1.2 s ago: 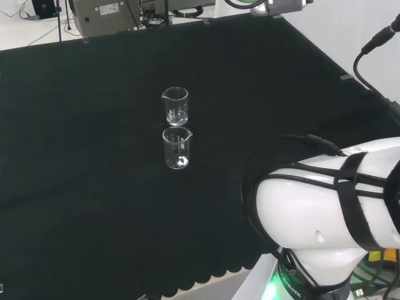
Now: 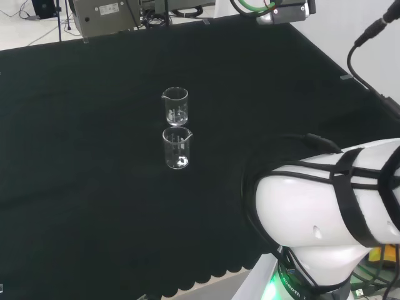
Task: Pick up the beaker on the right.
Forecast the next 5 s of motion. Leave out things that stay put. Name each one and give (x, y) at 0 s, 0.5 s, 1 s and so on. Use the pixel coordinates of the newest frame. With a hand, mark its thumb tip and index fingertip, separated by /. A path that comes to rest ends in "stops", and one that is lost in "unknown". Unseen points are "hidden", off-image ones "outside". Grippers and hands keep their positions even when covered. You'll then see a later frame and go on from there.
black and white robot hand: outside outside (205, 32)/(216, 8) (198, 51)/(208, 25) (193, 68)/(201, 42) (189, 81)/(194, 56) (186, 91)/(187, 64) (184, 98)/(184, 72) (182, 104)/(182, 75) (179, 107)/(177, 76) (175, 109)/(173, 78)

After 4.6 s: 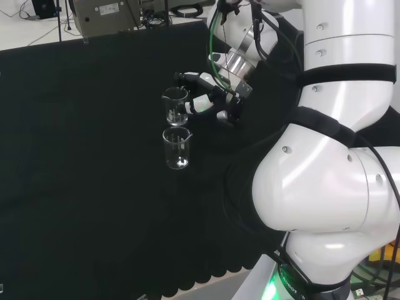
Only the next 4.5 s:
clear glass beaker: (176, 106) (176, 106) (176, 106) (176, 106) (176, 106) (176, 105) (174, 107) (187, 95) (200, 84) (208, 77)
black and white robot hand: (179, 108)/(176, 77) (174, 109)/(173, 79) (171, 111)/(168, 81) (168, 112)/(166, 83) (166, 112)/(165, 86) (167, 111)/(165, 88) (163, 113)/(164, 94) (176, 104)/(176, 83) (189, 95)/(188, 71) (196, 89)/(196, 64)

